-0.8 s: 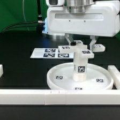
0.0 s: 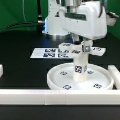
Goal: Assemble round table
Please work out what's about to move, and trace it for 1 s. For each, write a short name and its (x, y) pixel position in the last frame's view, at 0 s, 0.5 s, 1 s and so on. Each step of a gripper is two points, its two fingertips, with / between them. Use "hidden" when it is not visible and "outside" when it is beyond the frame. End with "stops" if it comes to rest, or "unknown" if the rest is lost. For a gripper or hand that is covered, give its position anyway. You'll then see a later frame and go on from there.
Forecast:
gripper: (78, 48)/(85, 51) (80, 47)/(85, 52) (84, 31)/(91, 33)

